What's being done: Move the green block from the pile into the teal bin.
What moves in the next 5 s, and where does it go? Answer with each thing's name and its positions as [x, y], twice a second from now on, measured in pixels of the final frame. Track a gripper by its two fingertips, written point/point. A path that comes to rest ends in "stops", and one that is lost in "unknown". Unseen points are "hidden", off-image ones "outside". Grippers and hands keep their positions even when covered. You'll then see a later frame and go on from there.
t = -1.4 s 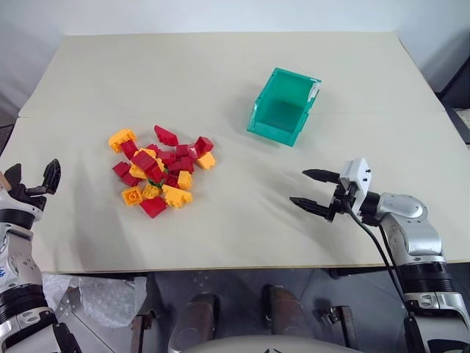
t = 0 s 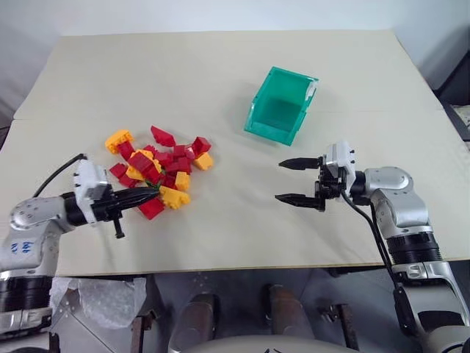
green block: [155, 180] [153, 179] [150, 177] [149, 176] [150, 176] [154, 171] [162, 163] [164, 147] [224, 172] [240, 185] [243, 187]
small yellow block: [136, 171] [134, 170] [132, 169] [132, 168] [133, 168] [138, 167] [145, 163] [145, 145] [209, 165] [233, 171] [236, 171]
small red block: [119, 171] [111, 174] [100, 179] [88, 183] [86, 184] [87, 182] [96, 181] [91, 182] stops
red square block: [152, 174] [172, 179] [197, 185] [202, 187] [203, 187] [203, 186] stops
red and yellow block: [141, 160] [140, 150] [138, 137] [137, 135] [138, 135] [140, 135] [148, 133] [143, 134] stops
long yellow block: [146, 165] [133, 163] [116, 160] [113, 160] [114, 160] [116, 159] [123, 156] [119, 156] stops
left gripper: [157, 188]/[159, 193] [149, 180]/[151, 183] [128, 173]/[130, 177] [90, 182]/[113, 197] [113, 179]/[139, 195] [137, 165]/[157, 182] [145, 155]/[162, 171] [141, 139]/[163, 158] [207, 156]/[219, 180] [220, 163]/[230, 190] [168, 166]/[181, 196]
right gripper: [278, 164]/[275, 196] [275, 158]/[270, 190] [272, 154]/[266, 186] [270, 153]/[266, 184] [271, 153]/[265, 184] [274, 155]/[267, 186] [275, 156]/[267, 186] [282, 150]/[272, 181] [296, 148]/[284, 178] [303, 151]/[289, 180] [314, 163]/[304, 194]

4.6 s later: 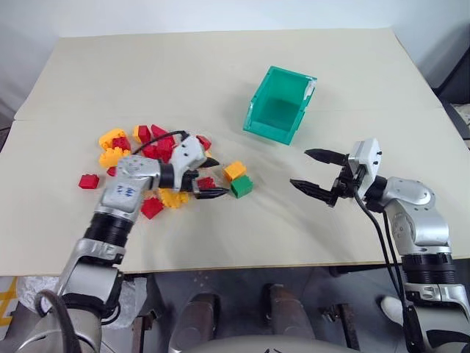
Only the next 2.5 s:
green block: [241, 186] [243, 187] [241, 187] [240, 184] [247, 159] [267, 93]
small yellow block: [235, 171] [236, 171] [234, 171] [231, 173] [224, 174] [222, 174]
small red block: [89, 182] [90, 181] [87, 182] [85, 183] [82, 185] [79, 187]
red and yellow block: [142, 134] [144, 133] [140, 135] [138, 135] [135, 136] [131, 137]
left gripper: [220, 163]/[229, 190] [156, 166]/[169, 197] [141, 174]/[155, 207] [136, 183]/[151, 218] [144, 171]/[162, 205] [166, 146]/[186, 178]
right gripper: [304, 152]/[289, 180] [316, 166]/[308, 198] [282, 176]/[275, 207] [244, 172]/[234, 198] [248, 150]/[236, 170] [267, 88]/[254, 104]

